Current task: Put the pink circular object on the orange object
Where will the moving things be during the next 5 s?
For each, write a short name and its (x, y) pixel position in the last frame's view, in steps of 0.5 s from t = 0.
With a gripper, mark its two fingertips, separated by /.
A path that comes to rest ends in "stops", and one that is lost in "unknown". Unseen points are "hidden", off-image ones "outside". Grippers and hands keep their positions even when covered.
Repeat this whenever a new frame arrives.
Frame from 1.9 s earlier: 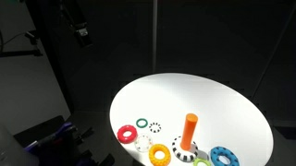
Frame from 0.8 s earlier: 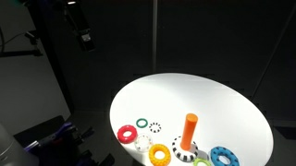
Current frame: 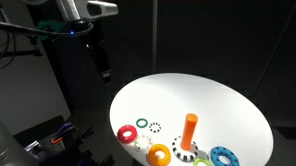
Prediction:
pink-red ring: (127, 134) (127, 134) (127, 134) (127, 134) (127, 134) (127, 134) (127, 134) (127, 134) (127, 134) (128, 132) (134, 124)
gripper: (107, 83)/(101, 75) (111, 101)/(105, 89) (111, 103)/(105, 91) (115, 107)/(109, 95) (118, 116)/(113, 103) (120, 124)/(115, 111) (125, 131)/(118, 119) (128, 132)/(121, 121) (128, 133)/(122, 123) (126, 130)/(124, 126) (129, 123)/(126, 119)

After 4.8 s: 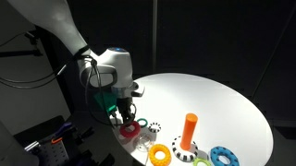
pink-red ring: (130, 129) (140, 117) (152, 107) (169, 104) (181, 108) (191, 112) (196, 115) (194, 115) (193, 115) (193, 118) (191, 119)
gripper: (128, 127)/(125, 123) (133, 115)/(130, 112) (149, 105)/(146, 101) (166, 102)/(162, 98) (177, 105)/(173, 100) (189, 109)/(185, 105) (194, 112)/(190, 108) (191, 112)/(188, 107) (190, 111)/(187, 106) (189, 113)/(186, 108) (191, 117)/(183, 104)

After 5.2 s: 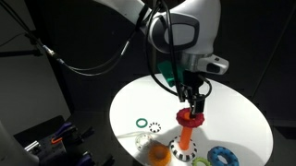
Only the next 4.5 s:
pink-red ring: (190, 118) (190, 118) (191, 118) (191, 118) (191, 118) (191, 118) (190, 122) (184, 143) (184, 144) (185, 145)
gripper: (192, 118)/(183, 103) (193, 118)/(184, 102) (201, 119)/(191, 102) (205, 128)/(194, 107) (207, 140)/(197, 116) (211, 145)/(201, 120) (213, 145)/(202, 121) (210, 147)/(200, 123) (203, 143)/(192, 120) (190, 135)/(178, 112)

